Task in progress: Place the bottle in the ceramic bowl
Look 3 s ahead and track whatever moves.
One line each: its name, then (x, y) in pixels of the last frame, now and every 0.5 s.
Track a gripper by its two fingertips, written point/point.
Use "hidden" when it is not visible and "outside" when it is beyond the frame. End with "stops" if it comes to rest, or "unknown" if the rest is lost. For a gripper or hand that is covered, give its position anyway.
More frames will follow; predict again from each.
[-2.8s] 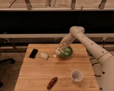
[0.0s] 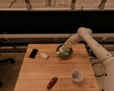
robot's right gripper: (67, 46)/(66, 45) (68, 47)/(65, 44) (68, 47)/(66, 44) (69, 46)/(66, 44) (71, 48)/(65, 41) (72, 48)/(65, 41) (73, 47)/(65, 39)

